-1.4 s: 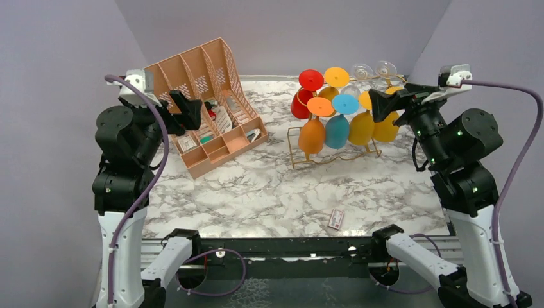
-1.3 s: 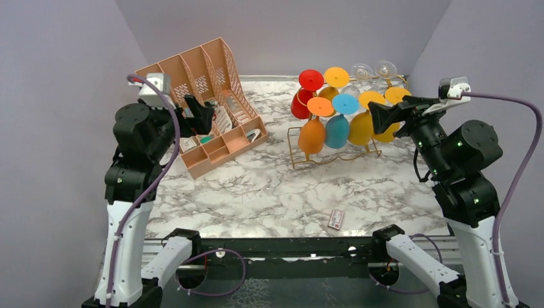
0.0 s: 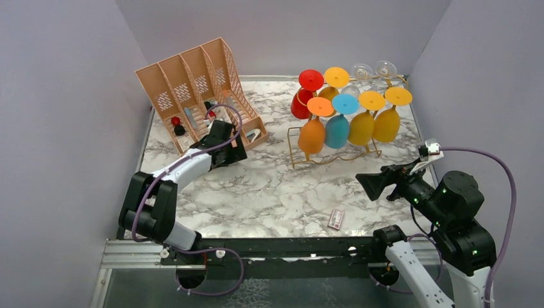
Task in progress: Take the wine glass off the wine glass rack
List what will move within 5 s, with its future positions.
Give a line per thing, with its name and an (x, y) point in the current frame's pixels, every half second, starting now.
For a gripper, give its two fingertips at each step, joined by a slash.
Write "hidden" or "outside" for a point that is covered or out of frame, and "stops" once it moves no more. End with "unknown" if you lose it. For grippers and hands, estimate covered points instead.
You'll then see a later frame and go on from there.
peach plastic desk organizer: (204, 109) (200, 107) (197, 104) stops
yellow wine glass: (365, 120) (365, 120) (365, 120) (364, 118) (363, 114) (359, 114) stops
blue wine glass: (339, 123) (339, 123) (339, 123) (339, 122) (339, 121) (333, 115) stops
orange wine glass: (314, 127) (314, 127) (314, 127) (314, 126) (314, 126) (308, 118) (305, 114) stops
red wine glass: (306, 95) (306, 95) (306, 95) (306, 95) (305, 95) (303, 87) stops
robot's left gripper: (221, 162)/(243, 155) (196, 162)/(217, 152) (205, 161)/(225, 152) (195, 162)/(214, 151) (192, 157)/(210, 146) (193, 153)/(212, 142) (197, 154)/(216, 144) (203, 160)/(221, 151) (206, 162)/(223, 154) (210, 161)/(227, 154) (212, 159)/(228, 153)
robot's right gripper: (358, 173)/(381, 167) (359, 172)/(383, 172) (335, 187)/(353, 195) (324, 171)/(337, 180) (318, 158)/(329, 166) (313, 150)/(323, 157) (311, 148)/(321, 155) (315, 157)/(326, 164) (320, 177)/(332, 182) (311, 208)/(323, 209) (322, 163)/(338, 163)

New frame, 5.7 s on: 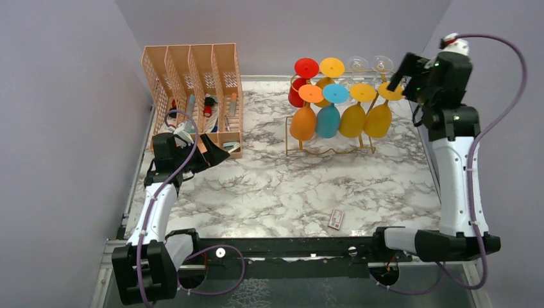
yellow wine glass: (382, 111) (382, 111) (382, 111) (384, 109) (386, 108) (389, 108) (393, 108) (391, 115) (377, 132) (347, 165) (331, 179)
robot's left gripper: (212, 159)/(228, 153) (212, 159)/(228, 153) (212, 159)/(228, 153) (212, 159)/(228, 153) (213, 160)/(228, 154) (213, 160)/(229, 154) (213, 160)/(229, 154) (213, 160)/(229, 154) (214, 160)/(229, 154) (215, 157)/(230, 152) (238, 167)/(251, 164)
robot's right gripper: (391, 78)/(421, 87) (397, 90)/(410, 103) (396, 91)/(402, 98) (398, 92)/(399, 94) (397, 92)/(397, 93) (403, 91)/(404, 91) (404, 95)/(405, 96) (402, 102)/(402, 102) (394, 119)/(394, 120) (359, 157)/(359, 157) (337, 175)/(337, 175)

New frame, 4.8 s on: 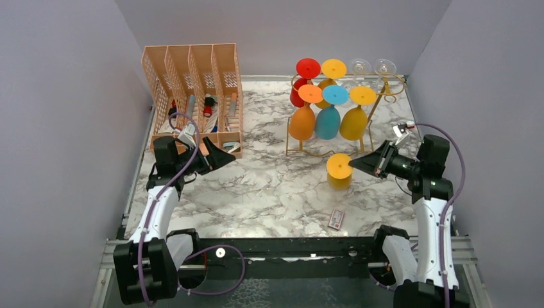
yellow wine glass: (339, 172) (322, 186) (314, 190) (313, 185) (313, 180) (311, 182) (311, 182) (311, 185) (314, 184) (316, 180) (315, 173)
robot's left gripper: (222, 161)/(234, 156) (258, 176)/(271, 176) (284, 188)/(295, 191) (307, 193)/(310, 195) (313, 180)/(313, 180) (311, 182)/(311, 182) (311, 183)/(311, 183) (311, 185)/(311, 185) (316, 183)/(316, 183) (308, 177)/(317, 184) (264, 145)/(276, 143)
robot's right gripper: (350, 162)/(350, 162) (329, 179)/(329, 179) (322, 184)/(322, 184) (320, 189)/(320, 189) (319, 180)/(320, 178) (323, 191)/(326, 186) (322, 195)/(323, 193) (321, 193)/(321, 193) (319, 194)/(319, 194) (321, 194)/(321, 194) (323, 198)/(323, 198)

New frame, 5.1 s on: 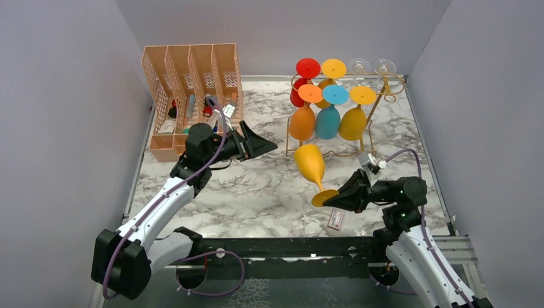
yellow wine glass: (314, 172) (313, 180) (312, 185) (307, 182) (303, 178) (295, 174) (275, 171) (258, 169) (242, 167) (234, 165) (233, 165)
robot's left gripper: (267, 148)/(277, 145) (288, 156)/(293, 156) (304, 165)/(307, 166) (303, 164)/(303, 164) (298, 162)/(298, 162) (295, 155)/(295, 155) (277, 159)/(277, 159) (259, 160)/(259, 160) (250, 158)/(250, 158) (241, 156)/(241, 156) (241, 155)/(244, 155)
robot's right gripper: (324, 201)/(324, 201) (328, 214)/(328, 214) (328, 217)/(328, 216) (326, 214)/(325, 212) (322, 207)/(321, 198) (321, 201)/(323, 189) (327, 187)/(334, 177) (331, 180)/(342, 176) stops

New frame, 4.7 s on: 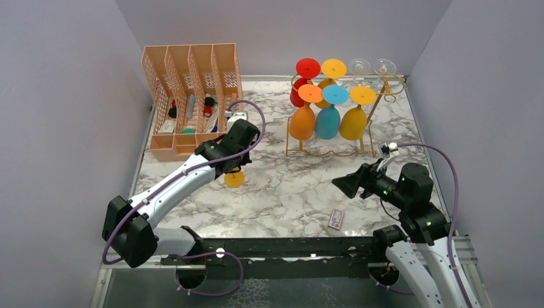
robot's left gripper: (242, 156)/(242, 156) (240, 155)/(247, 154) (232, 148)/(252, 147) (228, 142)/(254, 141) (227, 141)/(254, 140) (224, 140)/(251, 139) (221, 139)/(248, 137) (221, 139)/(249, 138) (223, 135)/(251, 135) stops
robot's right gripper: (333, 179)/(346, 176) (333, 179)/(346, 176) (335, 163)/(350, 159) (345, 110)/(368, 105) (379, 86)/(409, 93) (389, 94)/(406, 106) (376, 99)/(383, 110) (379, 97)/(383, 105) (378, 94)/(380, 102) (372, 96)/(373, 101) (374, 99)/(374, 103)

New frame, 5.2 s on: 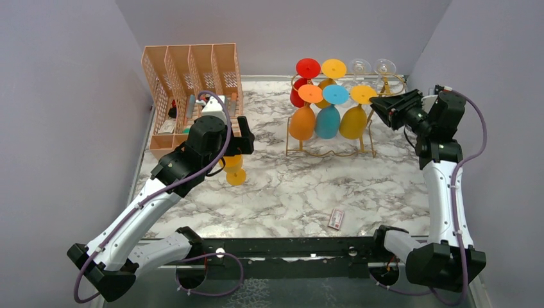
yellow wine glass: (356, 113) (357, 113) (357, 113) (358, 111) (359, 110) (360, 113) (361, 118) (349, 136) (336, 153) (326, 165) (315, 177)
robot's left gripper: (226, 136)/(253, 136) (227, 137)/(254, 137) (227, 137)/(254, 137) (228, 137)/(254, 137) (229, 138)/(255, 138) (231, 139)/(258, 139) (232, 139)/(258, 139) (241, 138)/(265, 138) (276, 149)/(292, 150) (303, 165)/(313, 168) (310, 178)/(311, 178)
robot's right gripper: (371, 99)/(372, 104) (373, 98)/(374, 102) (373, 98)/(373, 102) (372, 97)/(372, 99) (374, 97)/(374, 98) (376, 101)/(375, 101) (376, 107)/(376, 107) (365, 124)/(365, 124) (344, 156)/(344, 156) (325, 174)/(325, 174) (323, 172)/(323, 172)

